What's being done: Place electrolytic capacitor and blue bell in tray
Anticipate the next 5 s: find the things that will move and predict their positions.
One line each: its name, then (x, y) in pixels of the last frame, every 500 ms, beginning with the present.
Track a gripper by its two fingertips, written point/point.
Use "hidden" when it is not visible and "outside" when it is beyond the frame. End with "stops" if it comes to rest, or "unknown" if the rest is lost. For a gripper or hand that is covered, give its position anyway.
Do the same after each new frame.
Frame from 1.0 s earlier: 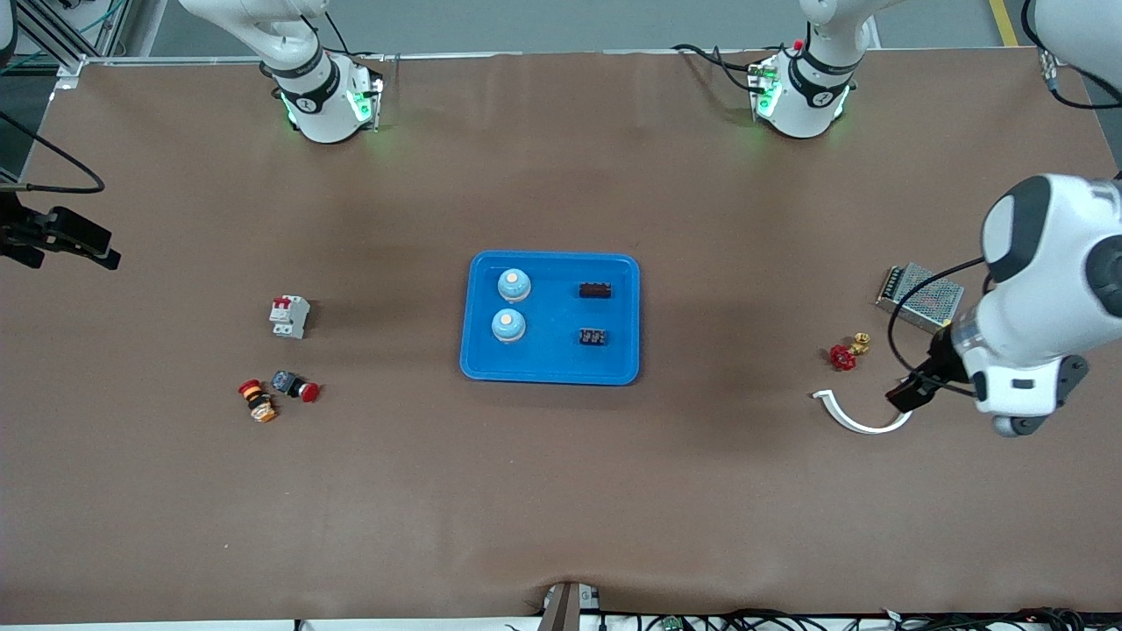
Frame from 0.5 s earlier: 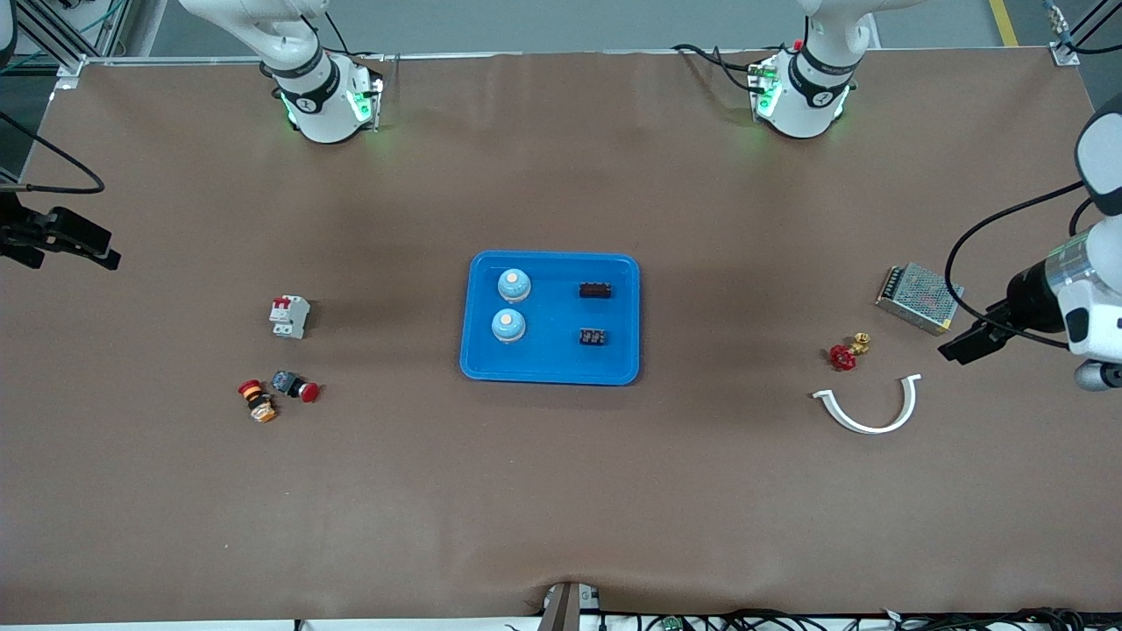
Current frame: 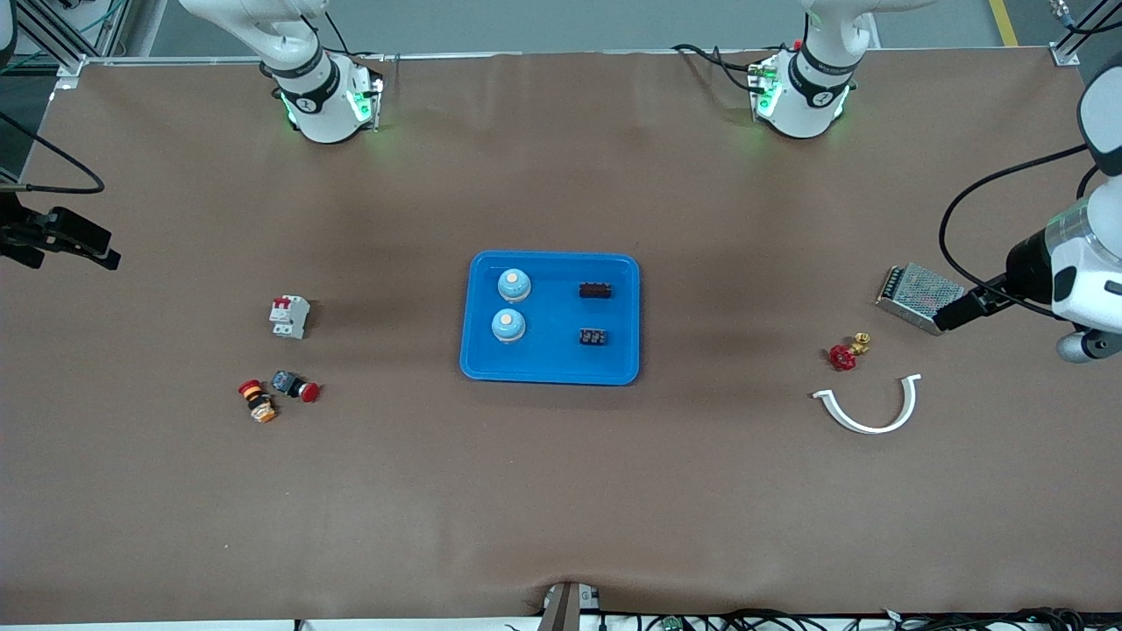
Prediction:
robot's left gripper: (937, 322)/(993, 294) (950, 283)/(1012, 261) (956, 270)/(1022, 257) (947, 266)/(1023, 264) (961, 264)/(1040, 264) (966, 262)/(1044, 262) (960, 264)/(1035, 262) (941, 268)/(1014, 266) (913, 266)/(987, 265) (914, 266)/(987, 265) (921, 265)/(996, 263)

